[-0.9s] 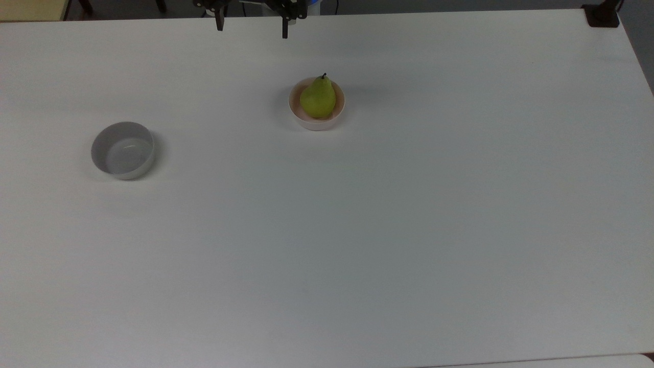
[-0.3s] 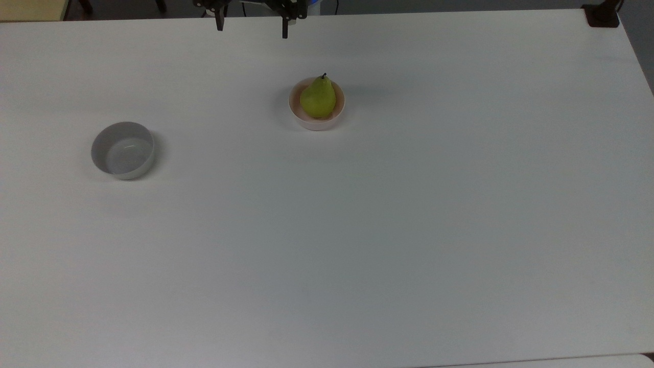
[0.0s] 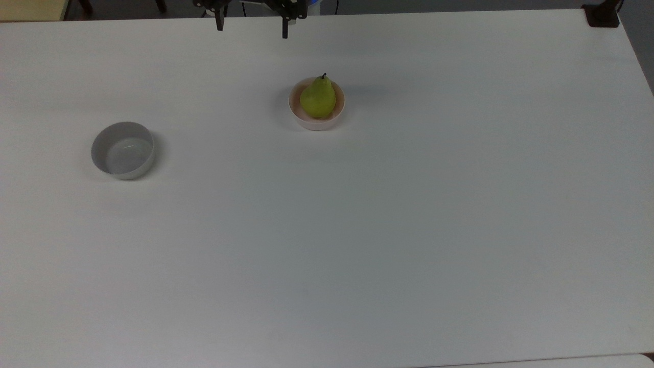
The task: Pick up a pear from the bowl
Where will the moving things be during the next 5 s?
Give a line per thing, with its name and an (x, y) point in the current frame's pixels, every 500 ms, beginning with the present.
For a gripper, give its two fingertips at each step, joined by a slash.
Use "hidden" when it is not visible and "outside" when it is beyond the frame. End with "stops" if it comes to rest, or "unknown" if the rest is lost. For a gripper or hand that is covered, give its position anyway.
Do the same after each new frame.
robot gripper: (220, 30)/(285, 38) (220, 30)/(285, 38) (220, 30)/(285, 38) (220, 30)/(285, 38) (219, 28)/(283, 37) (216, 20)/(281, 23) (219, 16)/(281, 14) (235, 30)/(289, 18) (276, 66)/(322, 53) (305, 93)/(342, 79) (308, 98)/(336, 86)

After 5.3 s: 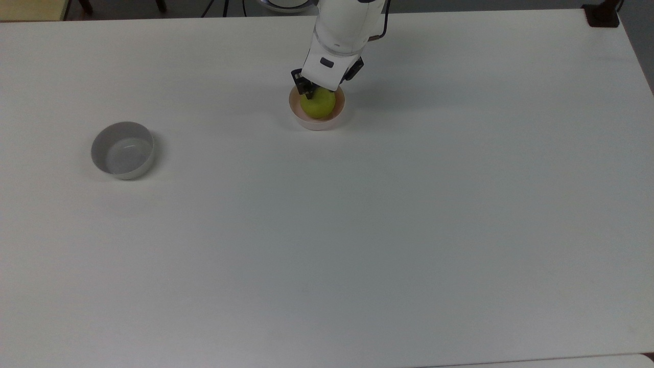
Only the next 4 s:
green pear: (318, 98) (317, 97) (310, 96) (292, 128) (271, 182) (268, 199) stops
robot gripper: (310, 98)/(331, 87) (309, 97)/(329, 86) (301, 95)/(324, 86) (281, 126)/(308, 121) (259, 178)/(287, 176) (251, 188)/(287, 187) (238, 148)/(295, 150) (234, 72)/(297, 79) (232, 46)/(296, 54)

